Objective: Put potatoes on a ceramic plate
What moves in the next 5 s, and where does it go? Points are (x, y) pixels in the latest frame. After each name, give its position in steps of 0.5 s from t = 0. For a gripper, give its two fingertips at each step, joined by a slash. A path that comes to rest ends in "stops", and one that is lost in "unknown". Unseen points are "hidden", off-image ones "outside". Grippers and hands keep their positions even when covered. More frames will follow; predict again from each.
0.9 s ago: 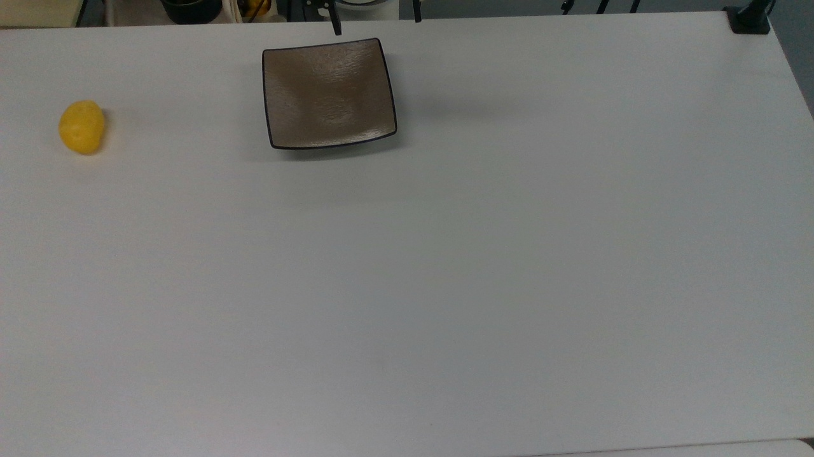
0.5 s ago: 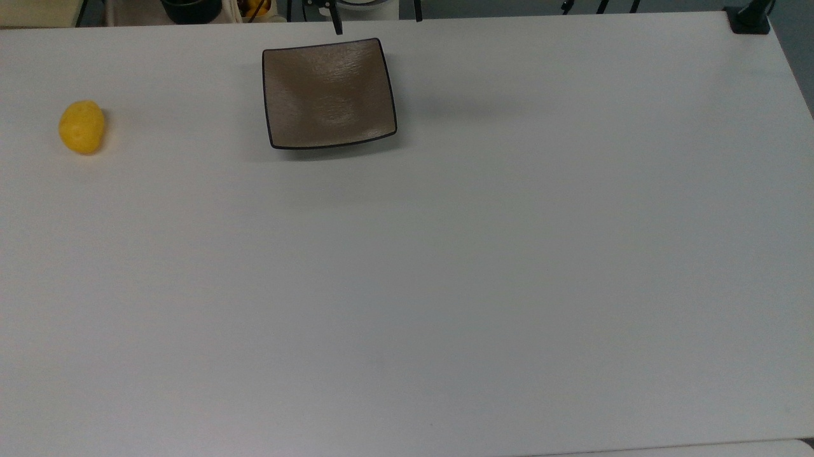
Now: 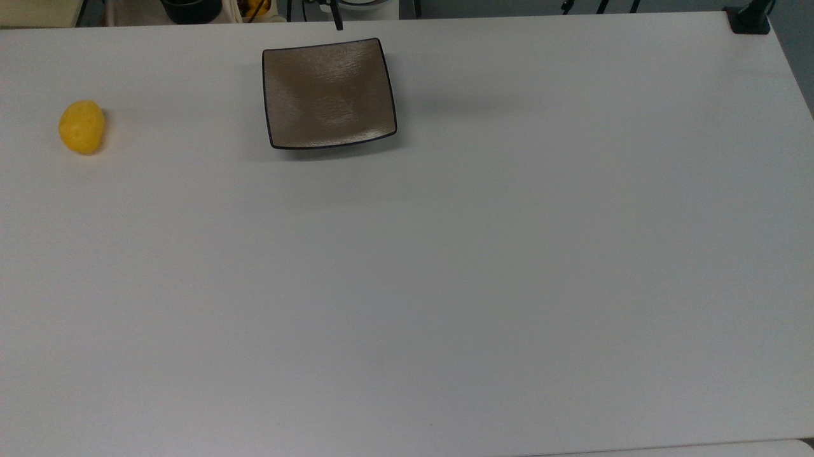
yellow potato: (83, 127) (83, 127) (83, 127) (83, 127) (83, 127) (83, 127) (83, 127) (83, 127) (82, 127) (84, 123) (102, 94)
gripper: (343, 22)/(413, 10) outside (313, 1)/outside outside (78, 31)/(147, 17) (53, 68)/(117, 58) (52, 103)/(111, 98) (44, 119)/(102, 116) (55, 130)/(105, 129) (65, 132)/(104, 131) (82, 101)/(123, 96)

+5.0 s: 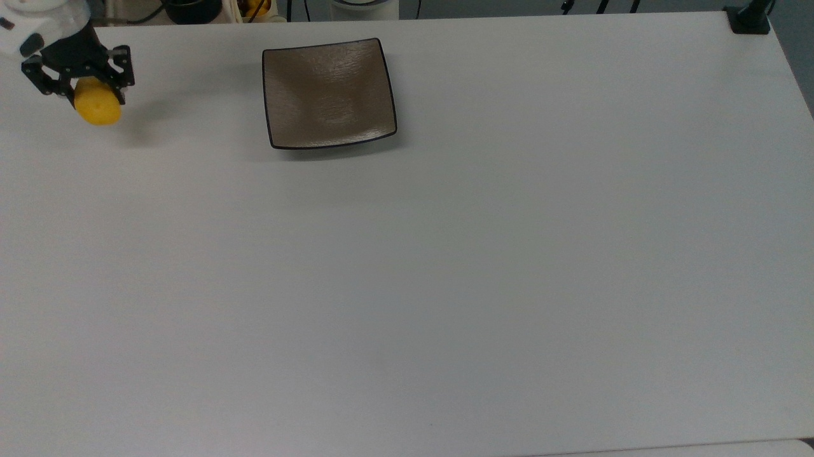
yellow potato: (97, 99) (157, 38) (235, 12) (307, 37) (325, 66) (330, 84) (330, 90) stops
gripper: (80, 107)/(121, 102) (134, 32)/(176, 22) (221, 17)/(265, 8) (295, 39)/(336, 33) (309, 72)/(346, 68) (313, 90)/(348, 87) (310, 95)/(349, 91) (302, 87)/(358, 83) (297, 3)/(367, 2) outside (318, 5)/outside

